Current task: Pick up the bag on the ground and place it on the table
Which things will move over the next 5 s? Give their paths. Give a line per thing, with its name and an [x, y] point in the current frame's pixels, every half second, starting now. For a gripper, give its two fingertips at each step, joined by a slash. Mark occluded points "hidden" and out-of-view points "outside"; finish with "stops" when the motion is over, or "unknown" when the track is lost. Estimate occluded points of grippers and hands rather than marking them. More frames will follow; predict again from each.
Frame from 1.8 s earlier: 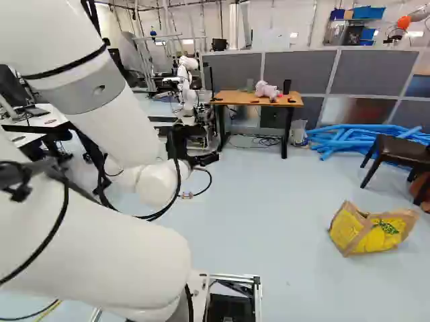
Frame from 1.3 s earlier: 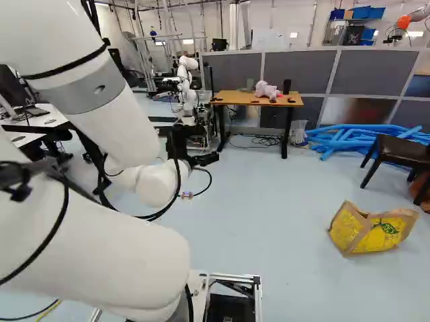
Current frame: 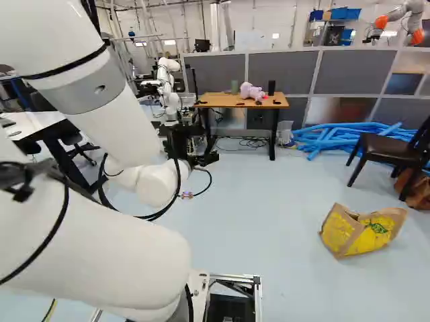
yellow and tan tote bag: [361, 231] [339, 222] [317, 215] [297, 211] [282, 211] [274, 217] [265, 222] [259, 228] [256, 231] stops
black robot gripper: [217, 154]/[219, 159] [217, 154]/[219, 159] [217, 154]/[219, 159] [217, 154]/[219, 159] [217, 154]/[219, 159] [217, 154]/[219, 159] [217, 154]/[219, 159] [217, 154]/[219, 159] [218, 153]/[220, 158] [220, 152]/[223, 157] [227, 152]/[230, 157]

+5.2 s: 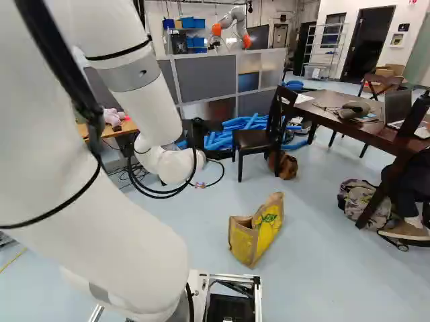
black robot gripper: [230, 152]/[233, 157] [238, 154]/[241, 160] [245, 157]/[247, 162] [251, 160]/[253, 164] [256, 164]/[258, 168] [260, 168]/[262, 172] [264, 173]/[265, 177] [267, 178]/[268, 182] [269, 184]/[270, 189] [270, 192]/[271, 197] [269, 199]/[271, 204]

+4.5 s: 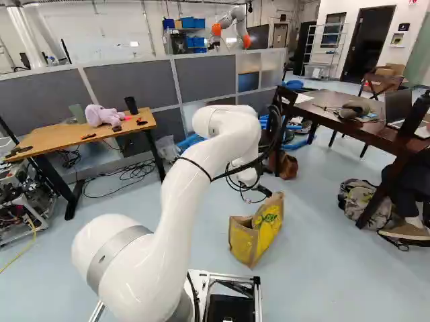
yellow and tan tote bag: [256, 231] [256, 231] [256, 231] [256, 231] [256, 231] [255, 231] [253, 230] [252, 229] [249, 228] [246, 227] [241, 228]
black robot gripper: [270, 193]/[271, 197] [269, 199]/[271, 204] [269, 206]/[271, 211] [267, 215]/[270, 219] [263, 222]/[267, 225] [260, 225]/[264, 227] [256, 224]/[260, 225] [255, 222]/[258, 223] [253, 220]/[255, 220] [249, 219]/[251, 220] [245, 220]/[247, 220]

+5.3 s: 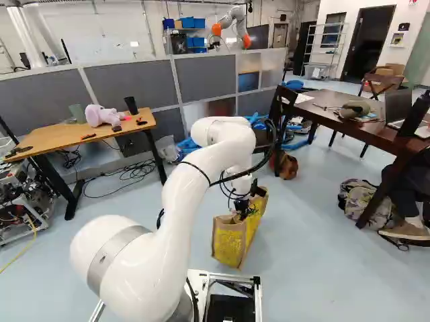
yellow and tan tote bag: [239, 228] [237, 228] [235, 227] [234, 226] [233, 223] [232, 220] [231, 216] [229, 214] [227, 212] [224, 209] [220, 207]
black robot gripper: [242, 220]/[244, 221] [240, 219]/[242, 220] [238, 218]/[240, 219] [237, 217]/[239, 218] [237, 215]/[239, 215] [236, 212]/[239, 212] [236, 209]/[238, 209] [234, 206]/[236, 207] [232, 204]/[234, 205] [229, 200]/[231, 201] [226, 197]/[228, 198]

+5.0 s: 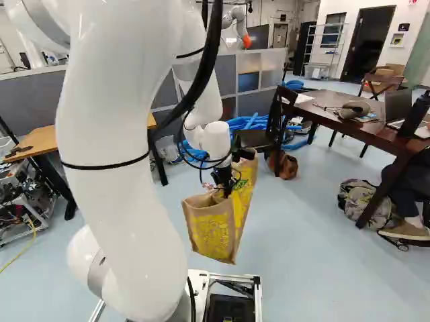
yellow and tan tote bag: [220, 207] [218, 200] [216, 192] [214, 187] [210, 181] [209, 179] stops
black robot gripper: [226, 197]/[228, 198] [224, 188]/[226, 188] [223, 178]/[225, 178] [220, 169]/[222, 169] [218, 160]/[220, 160] [217, 156]/[219, 157] stops

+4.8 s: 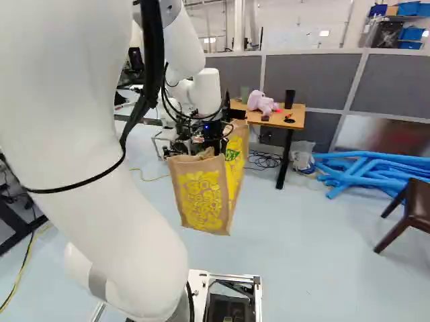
yellow and tan tote bag: [208, 178] [209, 178] [209, 178] [209, 178] [209, 178] [209, 178] [209, 178] [209, 177] [209, 176] [207, 172] [205, 166]
black robot gripper: [216, 155]/[218, 156] [217, 156]/[219, 156] [217, 156]/[219, 157] [217, 156]/[219, 157] [216, 156]/[218, 156] [216, 156]/[218, 156] [216, 156]/[218, 156] [216, 156]/[218, 156] [217, 154]/[219, 155] [216, 150]/[218, 150] [214, 141]/[216, 142]

